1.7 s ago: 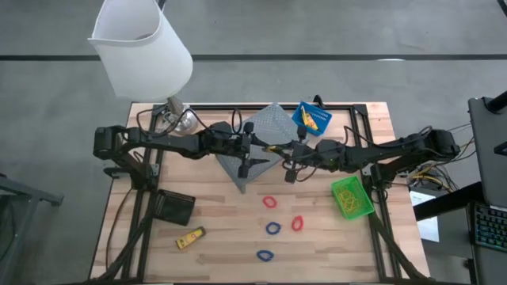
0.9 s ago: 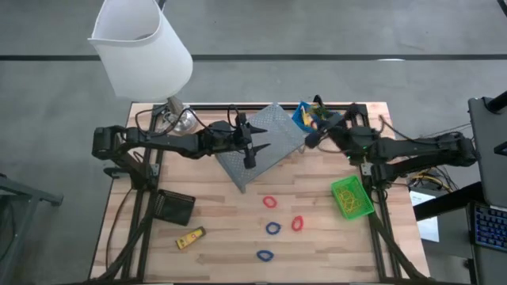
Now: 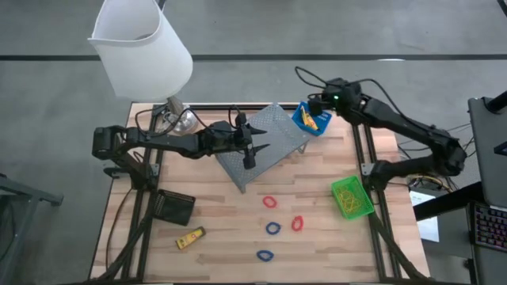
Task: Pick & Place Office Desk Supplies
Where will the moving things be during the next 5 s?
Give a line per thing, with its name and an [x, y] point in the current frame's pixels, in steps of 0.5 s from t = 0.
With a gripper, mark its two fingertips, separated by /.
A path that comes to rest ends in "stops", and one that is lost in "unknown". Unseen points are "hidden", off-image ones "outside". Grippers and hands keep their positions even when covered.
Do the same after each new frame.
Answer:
yellow glue tube: [314, 105] [313, 110] [311, 115] [311, 119] stops
robot's left gripper: [267, 133]/[269, 145] [267, 133]/[269, 145] [267, 133]/[269, 145] [267, 133]/[269, 145] [267, 133]/[269, 145] [267, 133]/[269, 145] [266, 135]/[268, 146] [266, 135]/[268, 146] [255, 135]/[256, 145] [229, 139]/[231, 149] [216, 160]/[218, 170]
robot's right gripper: [323, 92]/[324, 91] [316, 103]/[317, 102] [312, 111]/[313, 111] [311, 113]/[314, 112] [308, 113]/[315, 110] [305, 107]/[313, 104] [300, 103]/[307, 99] [299, 102]/[307, 96] [289, 120]/[296, 111] stops

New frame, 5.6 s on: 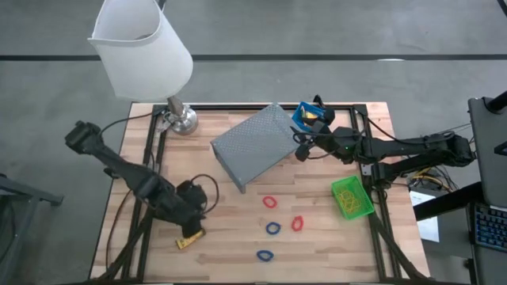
robot's left gripper: [205, 210]/[206, 217] [200, 221]/[203, 227] [197, 226]/[200, 231] [197, 226]/[200, 231] [199, 224]/[201, 230] [197, 221]/[201, 229] [198, 225]/[203, 235] stops

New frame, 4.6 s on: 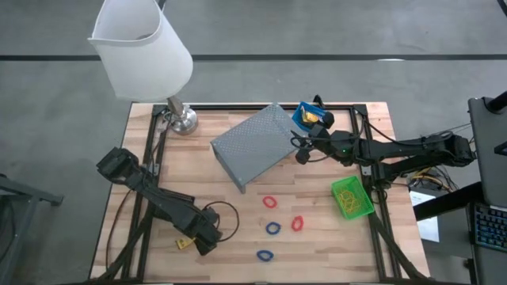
yellow glue tube: [190, 237] [190, 237] [194, 238] [208, 219] [220, 196] [233, 180] [245, 162] [254, 140] [259, 130] [257, 122] [254, 115]
robot's left gripper: [196, 228]/[202, 237] [196, 227]/[201, 235] [200, 228]/[204, 234] [210, 219]/[213, 225] [222, 185]/[227, 190] [237, 173]/[241, 180] [253, 159]/[256, 167] [261, 135]/[263, 143] [263, 127]/[264, 136] [262, 118]/[264, 126] [255, 111]/[259, 118]
robot's right gripper: [291, 130]/[297, 122] [291, 130]/[297, 122] [291, 130]/[297, 122] [291, 130]/[297, 122] [291, 130]/[297, 122] [291, 130]/[297, 122] [291, 130]/[297, 122] [291, 130]/[297, 122] [284, 146]/[287, 136] [271, 143]/[275, 133] [260, 135]/[265, 126]

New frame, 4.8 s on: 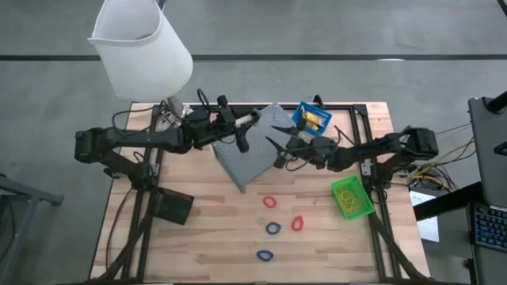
robot's right gripper: [265, 136]/[271, 127] [251, 131]/[257, 122] [252, 124]/[260, 116] [254, 121]/[262, 113] [250, 118]/[257, 110] [251, 118]/[255, 112] [252, 116]/[253, 115] stops

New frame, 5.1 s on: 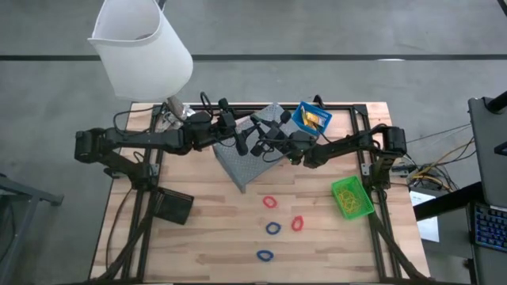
yellow glue tube: [253, 118] [257, 115] [272, 111] [288, 107] [300, 104] [285, 110] [296, 99] [312, 94] [312, 100] [313, 106] [310, 111]
robot's right gripper: [251, 118]/[253, 116] [256, 114]/[258, 113] [274, 104]/[275, 103] [297, 103]/[299, 102] [304, 103]/[306, 103] [263, 133]/[264, 132] [292, 106]/[293, 104] [313, 97]/[314, 97] [318, 100]/[320, 100] [316, 114]/[318, 113] [314, 119]/[316, 118]

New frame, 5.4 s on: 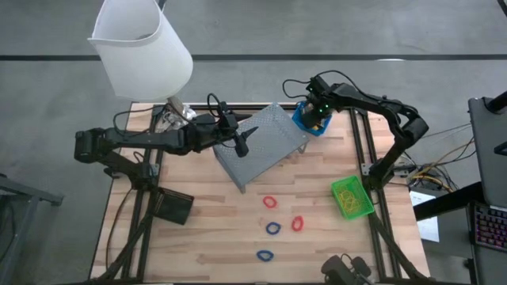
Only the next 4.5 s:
robot's left gripper: [252, 116]/[258, 127] [252, 116]/[258, 127] [252, 116]/[258, 127] [249, 118]/[254, 129] [240, 117]/[245, 127] [242, 126]/[246, 136] [250, 173]/[248, 185] [255, 187]/[253, 199] [258, 182]/[260, 193] [258, 187]/[260, 197]
robot's right gripper: [313, 119]/[315, 117] [313, 121]/[318, 118] [316, 117]/[321, 114] [314, 112]/[319, 107] [310, 123]/[314, 117] [306, 144]/[307, 140] [304, 158]/[306, 154] stops

